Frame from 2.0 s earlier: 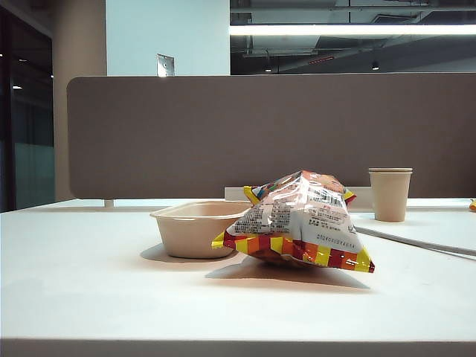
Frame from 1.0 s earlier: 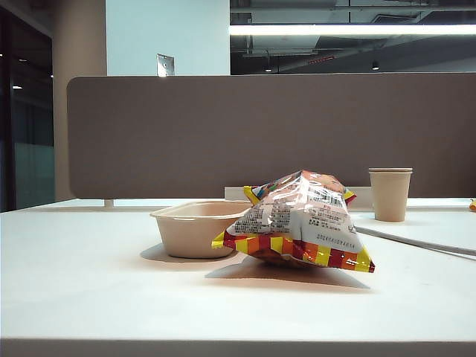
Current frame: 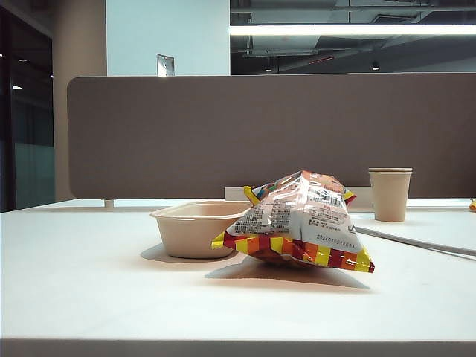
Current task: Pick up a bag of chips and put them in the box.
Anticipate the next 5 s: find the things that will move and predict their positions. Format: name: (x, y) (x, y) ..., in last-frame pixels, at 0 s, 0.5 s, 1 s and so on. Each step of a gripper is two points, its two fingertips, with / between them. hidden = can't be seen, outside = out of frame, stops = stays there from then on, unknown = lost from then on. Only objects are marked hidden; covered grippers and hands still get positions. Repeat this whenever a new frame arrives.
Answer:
red and yellow striped chip bag: (297, 221) (297, 221) (297, 221) (297, 221) (297, 221) (297, 221) (297, 221) (299, 221) (302, 221) (308, 223) (310, 218)
robot's left gripper: outside (39, 22)/(50, 7) (61, 55)/(71, 40) (60, 57)/(70, 43) (59, 58)/(69, 44) (57, 60)/(67, 46) stops
robot's right gripper: outside outside (336, 41)/(364, 62) (288, 131)/(349, 162) (286, 132)/(346, 168) (288, 134)/(348, 172) (272, 176)/(335, 211) (272, 195)/(336, 226) (276, 196)/(340, 224) (283, 209)/(331, 229) (288, 206)/(325, 220)

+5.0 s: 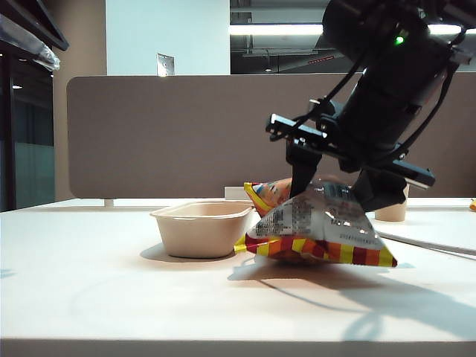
red and yellow striped chip bag: (312, 221) (276, 182) (240, 143) (210, 117) (209, 154) (206, 175) (205, 188) stops
robot's left gripper: (57, 61)/(67, 48) (57, 61)/(67, 48) (57, 61)/(67, 48) (57, 61)/(67, 48) (57, 61)/(67, 48) (57, 61)/(67, 48) (57, 61)/(67, 48) (57, 61)/(67, 48) (54, 29)/(63, 15) outside outside
robot's right gripper: (287, 208)/(325, 222) (288, 138)/(323, 155) (235, 54)/(269, 75) (205, 104)/(240, 117) (203, 140)/(237, 153) (200, 160)/(234, 173) (187, 157)/(246, 178) (223, 26)/(283, 42) outside outside outside

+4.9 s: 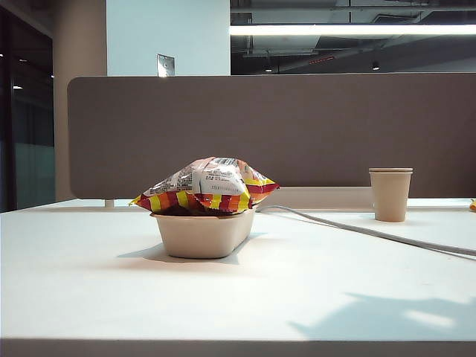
robot's right gripper: outside (385, 39)/(405, 48) (338, 75)/(354, 78) (343, 110)/(350, 110) (378, 203)/(379, 202) (372, 208)/(372, 208) (397, 128)/(397, 128) (455, 159)/(455, 159) (457, 190)/(457, 190) (457, 236)/(457, 236) (453, 229)/(453, 229)

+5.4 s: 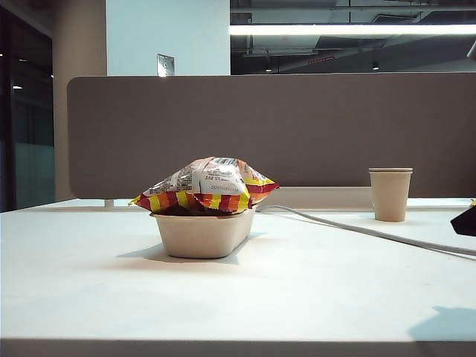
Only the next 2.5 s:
robot's right gripper: (453, 229)/(453, 229) outside outside outside stops

